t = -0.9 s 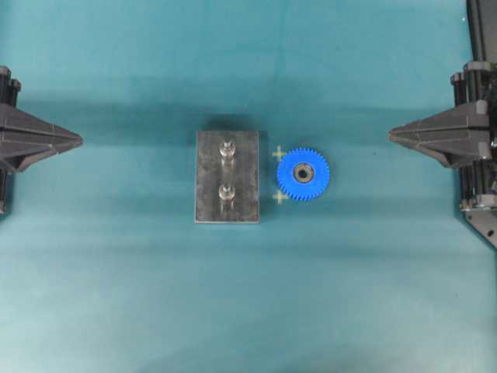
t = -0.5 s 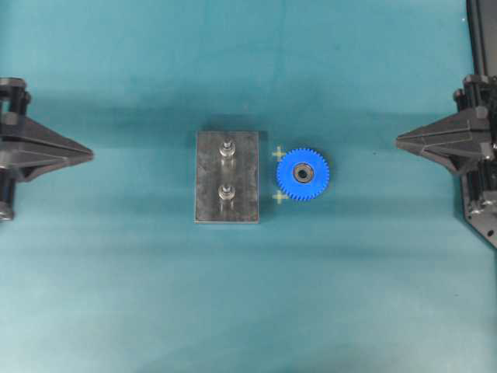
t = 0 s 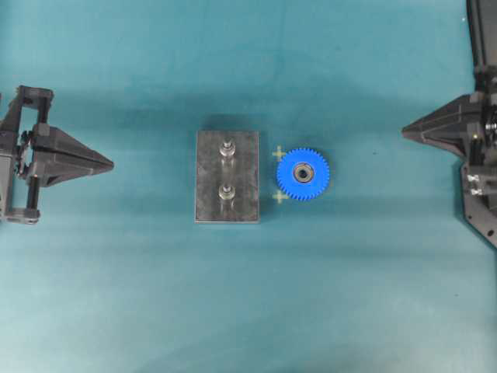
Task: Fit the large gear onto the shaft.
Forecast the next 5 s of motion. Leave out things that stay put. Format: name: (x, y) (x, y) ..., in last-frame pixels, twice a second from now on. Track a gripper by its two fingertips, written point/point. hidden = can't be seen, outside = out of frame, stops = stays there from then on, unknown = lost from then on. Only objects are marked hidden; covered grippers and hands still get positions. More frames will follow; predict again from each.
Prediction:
large blue gear: (303, 174) (303, 174) (303, 174) (303, 174) (303, 174) (303, 174) (303, 174) (303, 174) (302, 172) (301, 168) (270, 156)
robot's right gripper: (410, 133)/(410, 133) (382, 135)/(382, 135) (342, 149)/(352, 101) (329, 149)/(340, 106) (312, 163)/(321, 123) (305, 171)/(312, 132) (303, 173)/(311, 134) (305, 174)/(313, 135) (306, 168)/(310, 147) (306, 163)/(312, 141) (280, 144)/(286, 120)

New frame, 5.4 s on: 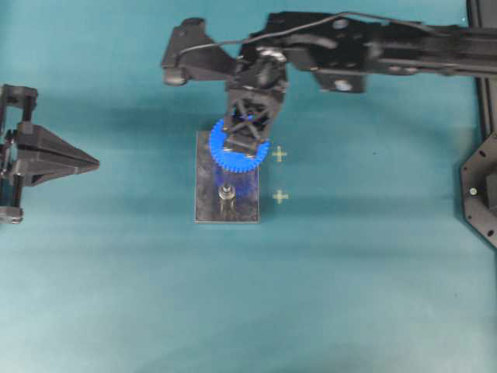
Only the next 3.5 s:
large blue gear: (239, 145) (231, 132) (231, 139) (228, 142) (227, 142) (227, 142) stops
robot's right gripper: (241, 135)/(247, 112) (235, 123)/(242, 101) (234, 129)/(241, 107) (230, 133)/(236, 110) (230, 133)/(236, 110) (229, 132)/(237, 109) (230, 135)/(238, 108) (232, 144)/(239, 117)

